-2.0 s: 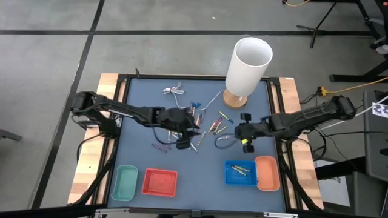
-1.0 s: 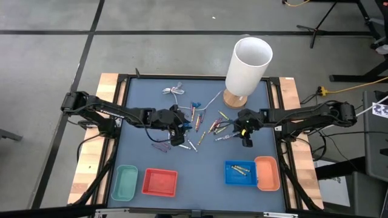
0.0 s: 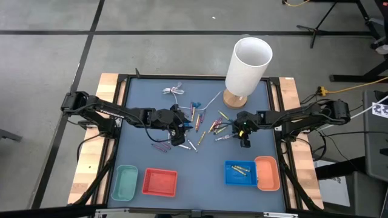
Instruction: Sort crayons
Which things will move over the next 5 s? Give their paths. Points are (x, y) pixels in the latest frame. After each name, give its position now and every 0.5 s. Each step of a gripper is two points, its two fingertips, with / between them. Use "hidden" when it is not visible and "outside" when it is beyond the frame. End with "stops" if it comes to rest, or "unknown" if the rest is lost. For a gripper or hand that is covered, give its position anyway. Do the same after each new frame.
white crayon: (222, 138) (222, 138) (227, 138) (232, 140) (237, 150) (243, 161) (258, 168) (269, 169) (264, 173) (259, 176) (258, 176)
robot's left gripper: (192, 123)/(193, 128) (192, 123)/(193, 128) (192, 123)/(193, 128) (192, 123)/(193, 128) (191, 123)/(192, 128) (191, 123)/(192, 128) (191, 123)/(192, 128) (191, 124)/(192, 128) (183, 128)/(183, 132) (172, 132)/(172, 136) (163, 138)/(162, 142)
robot's right gripper: (233, 138)/(233, 134) (233, 138)/(233, 134) (234, 137)/(233, 137) (236, 138)/(236, 137) (240, 146)/(240, 146) (250, 164)/(250, 164) (262, 172)/(262, 171) (274, 171)/(275, 170) (274, 171)/(275, 169) (269, 170)/(272, 166) (257, 161)/(259, 157)

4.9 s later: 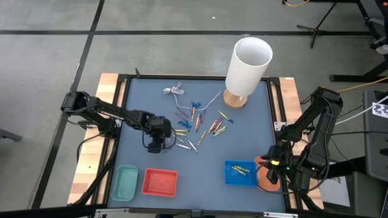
purple crayon: (159, 148) hidden hidden hidden hidden (166, 163) (166, 163) (166, 163) (166, 160) stops
robot's left gripper: (164, 137)/(164, 142) (162, 139)/(161, 143) (167, 143)/(166, 147) (160, 153)/(159, 157) (158, 161)/(157, 165) (157, 165)/(155, 170) (154, 162)/(153, 167) (153, 162)/(152, 167) (153, 163)/(153, 163) (155, 161)/(155, 161) (161, 153)/(161, 153)
robot's right gripper: (259, 163)/(260, 158) (252, 155)/(254, 151) (242, 152)/(244, 147) (236, 151)/(237, 146) stops

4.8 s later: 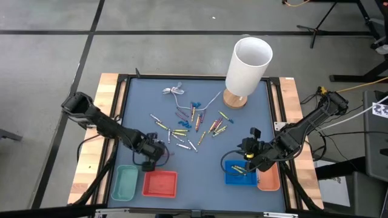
purple crayon: (166, 156) (165, 164) (165, 173) (164, 181) stops
robot's left gripper: (158, 155)/(158, 155) (166, 163)/(166, 163) (158, 179)/(158, 180) (163, 171)/(163, 175) (173, 149)/(173, 153) (168, 140)/(168, 143) (166, 141)/(165, 145) (165, 143)/(165, 145) (165, 144)/(165, 145) (176, 148)/(176, 148) (172, 167)/(172, 167)
robot's right gripper: (236, 152)/(237, 147) (236, 152)/(237, 147) (236, 152)/(237, 147) (236, 152)/(237, 147) (235, 149)/(237, 144) (235, 149)/(237, 143) (235, 149)/(237, 143) (235, 147)/(236, 142) (228, 142)/(229, 136) (219, 135)/(219, 130) (209, 136)/(208, 131)

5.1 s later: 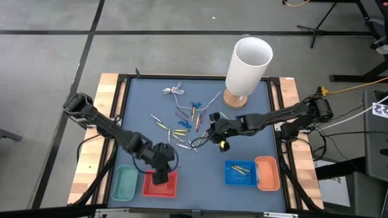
yellow crayon: (201, 138) (201, 138) (201, 138) (201, 138) (200, 138) (200, 138) (200, 139) (195, 138) (189, 135) stops
robot's left gripper: (170, 170)/(170, 171) (163, 179)/(163, 179) (162, 179)/(163, 183) (166, 174)/(167, 178) (167, 172)/(168, 177) (172, 162)/(173, 167) (178, 149)/(179, 154) (181, 140)/(182, 144) (182, 135)/(183, 139) stops
robot's right gripper: (207, 137)/(206, 132) (203, 139)/(201, 135) (201, 138)/(200, 134) (202, 138)/(200, 134) (204, 141)/(202, 137) (203, 140)/(203, 139) (203, 140)/(202, 139) (194, 140)/(194, 139) (188, 138)/(187, 136) stops

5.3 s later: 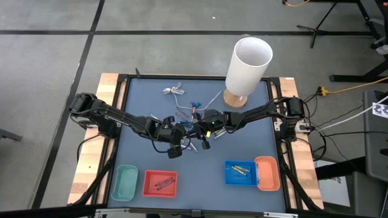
yellow crayon: (189, 135) (188, 135) (188, 135) hidden hidden hidden hidden hidden hidden (129, 177) (129, 177)
robot's left gripper: (182, 137)/(183, 138) (182, 139)/(182, 139) (181, 141)/(181, 141) (159, 166)/(160, 166) (130, 188)/(130, 189) (119, 193)/(120, 194) (126, 184)/(129, 188) (151, 164)/(153, 167) (162, 148)/(163, 151) (165, 138)/(166, 142) (166, 135)/(167, 139)
robot's right gripper: (186, 137)/(186, 136) (187, 137)/(186, 136) (187, 139)/(186, 135) (189, 139)/(188, 133) (189, 139)/(188, 133) (189, 139)/(188, 133) (189, 139)/(188, 133) (189, 139)/(188, 133) (191, 144)/(190, 138) (191, 149)/(191, 143) (192, 148)/(194, 142)

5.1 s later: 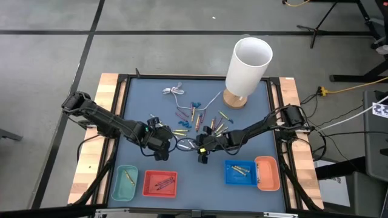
white crayon: (193, 145) (193, 146) (195, 147) (195, 145) (195, 144) (201, 140) (216, 144) (233, 151) (248, 161) (258, 167) (266, 172)
robot's left gripper: (166, 135)/(167, 139) (167, 136)/(168, 139) (167, 136)/(168, 139) (167, 136)/(168, 139) (167, 136)/(168, 139) (170, 137)/(171, 140) (172, 137)/(173, 141) (176, 137)/(177, 141) stops
robot's right gripper: (192, 148)/(193, 142) (193, 149)/(195, 143) (195, 147)/(196, 141) (195, 144)/(196, 142) (196, 141)/(196, 140) (201, 138)/(201, 138) (218, 145)/(218, 144) (236, 152)/(236, 152) (250, 162)/(250, 161) (267, 173)/(267, 173) (271, 176)/(272, 175)

